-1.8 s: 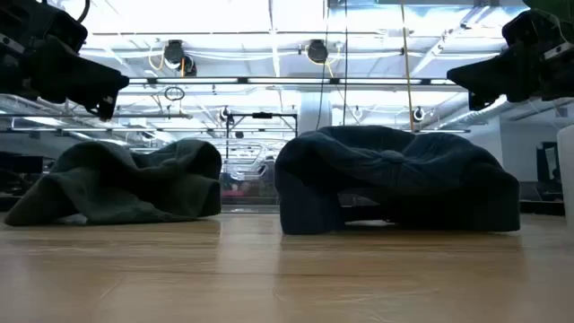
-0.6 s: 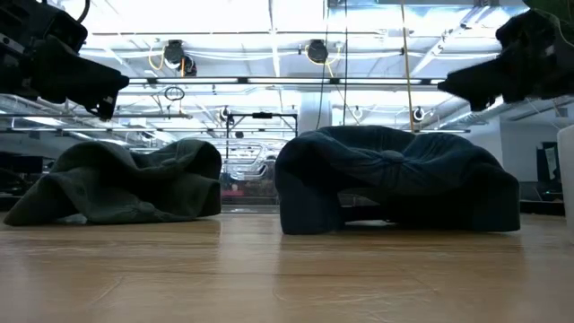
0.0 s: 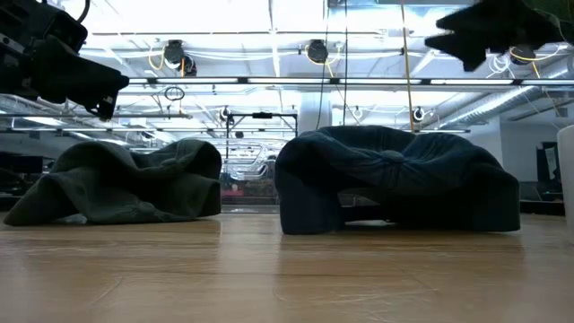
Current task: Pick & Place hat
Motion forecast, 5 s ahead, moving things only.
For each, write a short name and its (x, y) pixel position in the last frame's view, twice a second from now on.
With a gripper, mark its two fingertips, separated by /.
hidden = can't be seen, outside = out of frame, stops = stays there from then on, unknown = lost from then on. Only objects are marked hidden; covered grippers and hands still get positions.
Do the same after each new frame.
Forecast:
robot's right gripper: (433, 12)/(425, 30) outside outside outside outside outside outside outside/(314, 13) (341, 13)/(333, 38) (324, 24)/(319, 51) (343, 71)/(335, 91)

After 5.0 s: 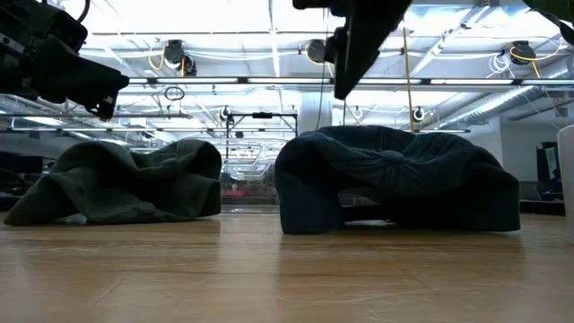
navy blue baseball cap: (397, 179) (397, 179) (397, 179) (398, 180) (399, 180) (400, 163) (389, 95) (375, 48) (364, 48) (344, 45) (337, 51)
robot's right gripper: (343, 71)/(335, 91) (361, 112)/(350, 127) (363, 129)/(349, 138) (357, 130)/(349, 134) (354, 132)/(353, 132) (353, 117)/(353, 117) (346, 33)/(346, 33) outside (346, 12)/(346, 12) (331, 10)/(331, 10) (329, 23)/(329, 23)

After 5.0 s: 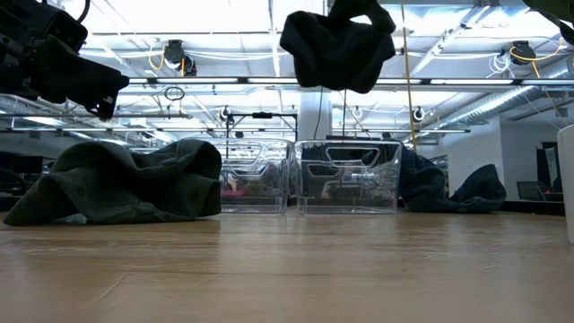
navy blue baseball cap: (337, 51) (339, 62) (345, 76) (344, 104) (335, 137) (337, 160) (338, 167) (332, 163) (333, 165) (337, 166) (338, 166)
robot's right gripper: (329, 23)/(329, 23) (334, 31)/(334, 31) (344, 51)/(344, 51) (339, 71)/(339, 71) (330, 112)/(330, 112) (331, 132)/(331, 132) (326, 144)/(326, 144) (318, 127)/(318, 127) (330, 136)/(330, 135) (338, 121)/(330, 114) (302, 103)/(298, 95)

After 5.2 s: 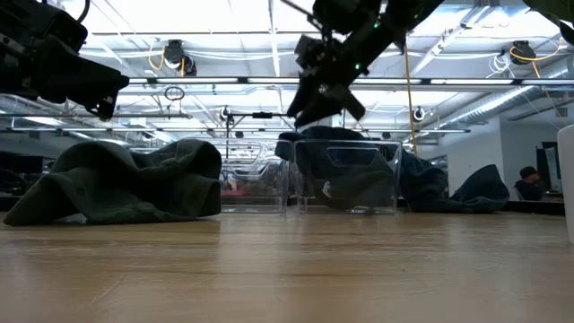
navy blue baseball cap: (338, 166) (345, 170) stops
robot's right gripper: (295, 118)/(290, 110) (306, 148)/(299, 140) (316, 154)/(309, 147) (324, 131)/(318, 124) (330, 116)/(328, 109) (335, 123)/(334, 121) (332, 146)/(332, 146) (334, 153)/(334, 153) (334, 140)/(332, 138) (346, 103)/(346, 97) (379, 87)/(380, 86)

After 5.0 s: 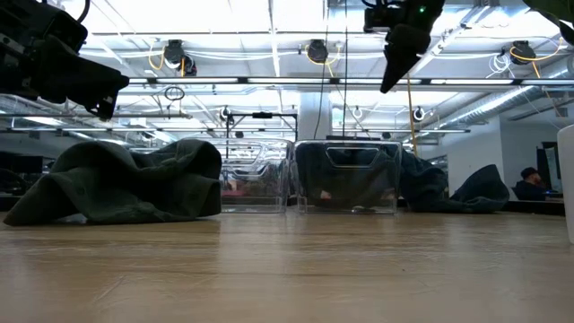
dark blue baseball cap: (404, 179) (404, 179) (404, 179) (404, 179) (404, 179) (404, 179) (404, 179) (404, 176) (394, 144) (388, 112) (383, 90)
robot's right gripper: (379, 87)/(380, 86) (385, 91)/(389, 91) (381, 109)/(389, 109) (393, 128)/(402, 126) (387, 134)/(399, 131) (386, 145)/(399, 140) (391, 146)/(398, 142) (396, 135)/(396, 135) (391, 91)/(391, 91) (389, 64)/(389, 64) (377, 34)/(377, 34)

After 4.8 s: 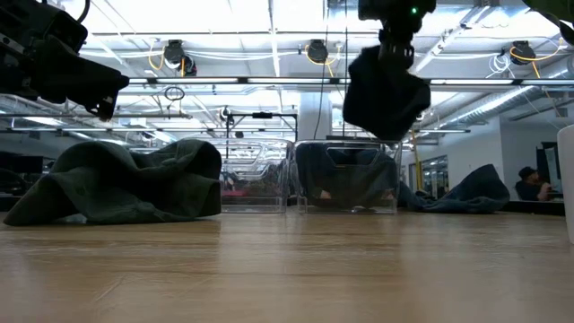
dark blue baseball cap: (386, 93) (378, 85) (371, 77) (354, 64) (344, 65) (345, 94) (345, 125) (344, 145) (345, 159) stops
robot's right gripper: (381, 48)/(381, 48) (372, 26)/(372, 26) (362, 29)/(362, 29) (345, 18)/(345, 18) (340, 15)/(340, 15) (341, 51)/(341, 51) (329, 86)/(329, 86) (318, 111)/(318, 111) (310, 129)/(310, 129) (314, 117)/(314, 110) (316, 90)/(319, 75)

